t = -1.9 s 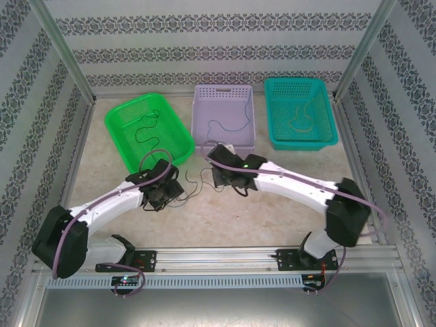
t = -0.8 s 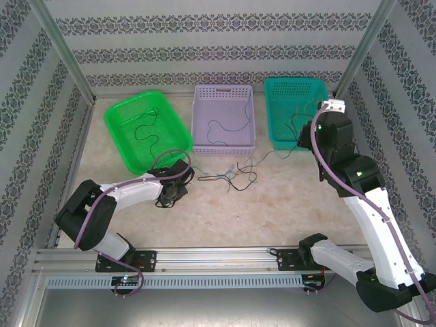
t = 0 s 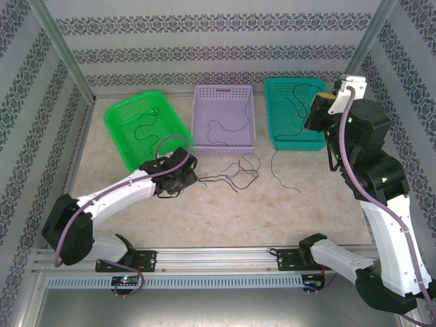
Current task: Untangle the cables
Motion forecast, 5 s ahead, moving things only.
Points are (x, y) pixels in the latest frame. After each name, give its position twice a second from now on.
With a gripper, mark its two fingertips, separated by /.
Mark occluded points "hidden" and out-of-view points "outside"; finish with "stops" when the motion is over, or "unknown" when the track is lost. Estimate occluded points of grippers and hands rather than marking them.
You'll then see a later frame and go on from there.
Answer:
long black cable: (290, 134) (264, 125) (251, 133) (242, 135) (230, 139) (201, 145) (199, 145) (198, 145) (197, 143) (194, 123) (196, 129)
robot's left gripper: (178, 184)/(190, 178) (199, 126)/(211, 116) (236, 113)/(247, 101) (242, 116)/(246, 112) (214, 114)/(215, 114) (175, 114)/(175, 114) (175, 116)/(176, 116) (176, 117)/(176, 117) (176, 117)/(176, 117) (118, 71)/(118, 71) (84, 65)/(84, 65)
robot's right gripper: (319, 96)/(320, 96) (297, 91)/(298, 91) (269, 104)/(269, 104) (263, 109)/(263, 109) (247, 118)/(252, 120) (243, 163)/(254, 165) (233, 179)/(244, 182) (213, 172)/(221, 176) (217, 173)/(218, 173) (269, 165)/(270, 165) (301, 183)/(301, 184)

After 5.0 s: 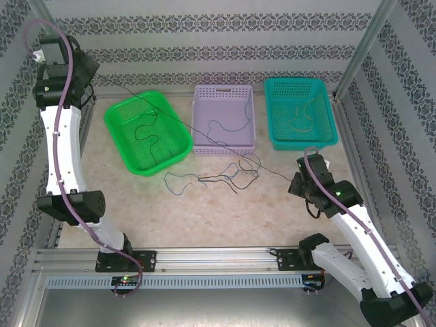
long black cable: (196, 129) (153, 117) (141, 121) (146, 129) (145, 129) (145, 129) (144, 128) (144, 126) stops
blue cable: (183, 182) (183, 182) (183, 182) (183, 182) (183, 182) (183, 182) (183, 182) (184, 182) (184, 184) (189, 172) (219, 156)
robot's left gripper: (84, 66)/(84, 65) (91, 60)/(91, 60) (110, 68)/(110, 68) (131, 109)/(132, 109) (129, 120)/(145, 104) (145, 128)/(159, 112) (176, 183)/(182, 170) (177, 184)/(182, 174) (181, 178)/(181, 178) (183, 164)/(183, 164) (215, 146)/(216, 146)
robot's right gripper: (301, 183)/(301, 184) (221, 151)/(221, 151) (165, 127)/(166, 127) (161, 136)/(169, 136) (192, 117)/(203, 117) (241, 164)/(249, 165) (231, 176)/(240, 177) (238, 174)/(247, 175) (240, 176)/(249, 177) (235, 172)/(244, 173) (231, 154)/(237, 164)

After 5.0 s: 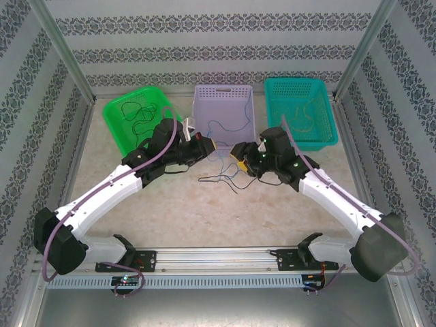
blue cable: (219, 156) (222, 156) (226, 163) (230, 152) (232, 143) (215, 124) (215, 121) (212, 124) stops
robot's left gripper: (215, 146)/(215, 146) (222, 148)/(222, 147) (225, 153)/(226, 153) (228, 181)/(228, 181) (233, 172)/(233, 172) (212, 135)/(212, 135) (221, 113)/(221, 113) (215, 121)/(215, 121) (201, 118)/(221, 114) (191, 183)/(204, 170) (217, 190)/(223, 179)
robot's right gripper: (231, 154)/(238, 163) (226, 156)/(226, 170) (228, 154)/(228, 155) (252, 100)/(252, 100) (243, 84)/(244, 85) (243, 67)/(243, 67) (242, 71)/(242, 72) (244, 73)/(254, 81) (256, 113)/(266, 118) (255, 178)/(264, 184) (256, 177)/(265, 184)

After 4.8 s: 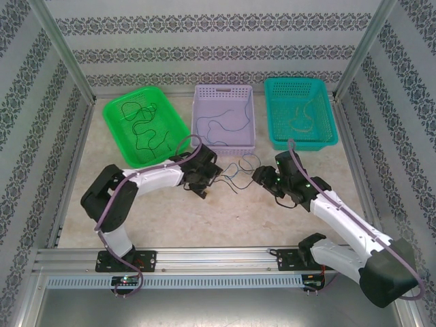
black cable: (231, 179) (229, 179) (227, 167) (227, 151) (230, 153) (231, 153) (231, 153) (240, 163) (239, 162) (216, 160) (207, 124)
blue cable: (241, 168) (237, 170) (230, 173) (226, 178) (231, 185) (230, 184) (228, 182) (280, 168) (303, 164) (289, 170) (279, 173)
robot's left gripper: (208, 191)/(219, 176) (218, 183)/(218, 183) (217, 175)/(217, 175) (233, 144)/(233, 144) (234, 148)/(234, 148) (234, 148)/(234, 148) (235, 152)/(235, 152) (215, 188)/(215, 188) (188, 188)/(188, 188) (177, 151)/(177, 151) (185, 120)/(185, 120)
robot's right gripper: (255, 176)/(264, 183) (257, 179)/(265, 185) (247, 176)/(257, 183) (249, 164)/(260, 173) (242, 156)/(247, 169) (252, 175)/(257, 191) (242, 166)/(242, 168) (306, 144)/(306, 144) (320, 143)/(320, 144) (311, 152)/(311, 153) (303, 153)/(308, 166)

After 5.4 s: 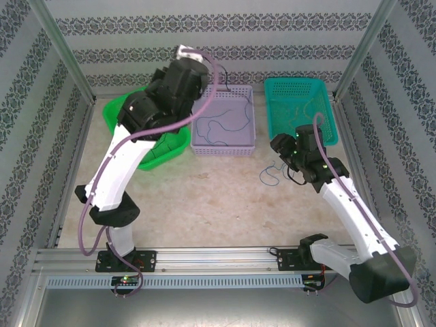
black cable: (213, 74) (127, 72) (129, 88) (130, 104) (134, 115) (140, 118) (146, 125) (148, 127) stops
robot's left gripper: (169, 73)/(170, 74) (129, 66)/(129, 66) (132, 88)/(132, 88) (103, 98)/(103, 98) (122, 108)/(122, 107) (146, 108)/(146, 108) (156, 133)/(165, 119) (169, 123)/(178, 108) (214, 175)/(222, 172) (213, 173)/(221, 170) (212, 172)/(220, 169)
robot's right gripper: (276, 142)/(285, 152) (251, 134)/(263, 141) (245, 138)/(257, 144) (244, 139)/(256, 145) (242, 141)/(254, 147) (242, 142)/(254, 148) (243, 145)/(255, 151) (277, 157)/(288, 166) (302, 170)/(311, 179) (296, 163)/(305, 169) (297, 165)/(302, 168)

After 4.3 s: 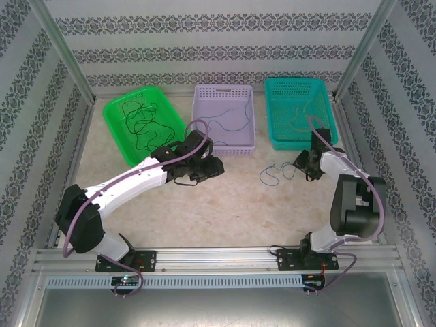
blue cable: (277, 173) (276, 174) (276, 175) (275, 170) (276, 185) (276, 194) (275, 193) (269, 194) (240, 199) (220, 202) (219, 201)
robot's left gripper: (213, 174)/(221, 171) (212, 172)/(220, 169) (213, 171)/(221, 168) (219, 168)/(232, 163) (250, 174)/(264, 172) (255, 182)/(265, 184) (252, 181)/(264, 187) (256, 180)/(261, 183) (227, 192)/(227, 192) (200, 207)/(213, 200) (207, 190)/(219, 189)
robot's right gripper: (299, 165)/(308, 172) (295, 162)/(301, 166) (300, 166)/(300, 166) (300, 153)/(301, 153) (301, 183)/(301, 183) (298, 188)/(298, 188) (299, 188)/(299, 188) (300, 185)/(300, 185) (277, 174)/(278, 174) (237, 184)/(237, 184) (234, 180)/(234, 180)

